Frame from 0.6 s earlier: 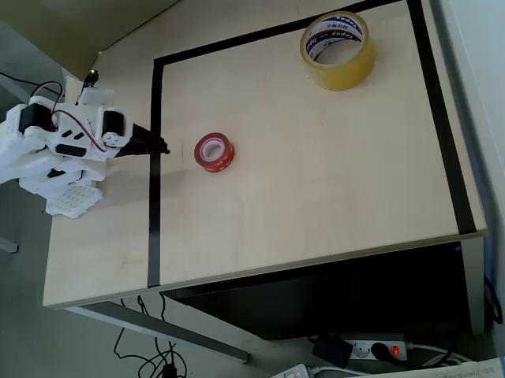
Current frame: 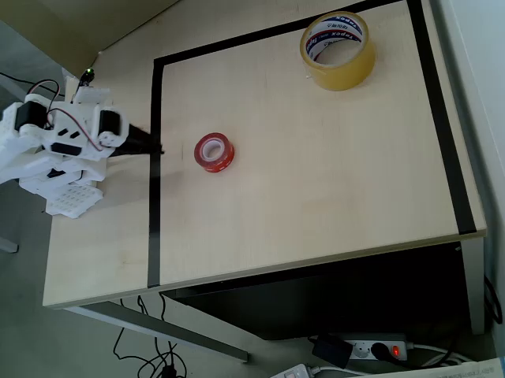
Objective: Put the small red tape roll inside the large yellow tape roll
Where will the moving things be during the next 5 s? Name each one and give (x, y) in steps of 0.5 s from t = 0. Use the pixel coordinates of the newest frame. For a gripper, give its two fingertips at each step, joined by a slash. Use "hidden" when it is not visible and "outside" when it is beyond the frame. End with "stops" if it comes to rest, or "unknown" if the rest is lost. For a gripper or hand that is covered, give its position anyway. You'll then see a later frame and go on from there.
small red tape roll: (214, 153) (214, 153) (214, 153) (214, 153) (215, 153) (218, 153) (218, 140) (244, 68) (282, 32) (298, 20) (337, 40)
gripper: (164, 148)/(164, 148) (166, 145)/(166, 144) (193, 161)/(212, 153) (192, 156)/(215, 147) (192, 159)/(214, 150) (210, 165)/(215, 163) (206, 165)/(211, 164) (246, 78)/(249, 73) (294, 57)/(297, 52) (303, 37)/(305, 31) (308, 54)/(317, 36)

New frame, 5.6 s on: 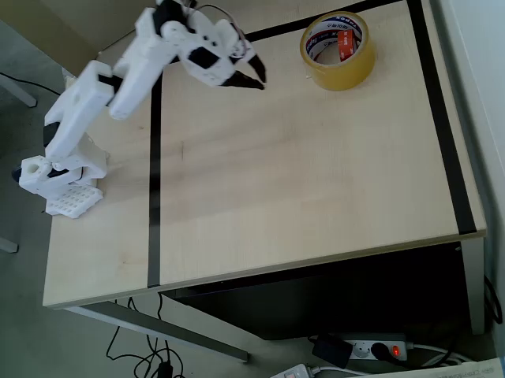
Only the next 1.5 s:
gripper: (268, 83)/(268, 83) (197, 66)/(197, 66) (179, 119)/(179, 119) (171, 154)/(171, 154)

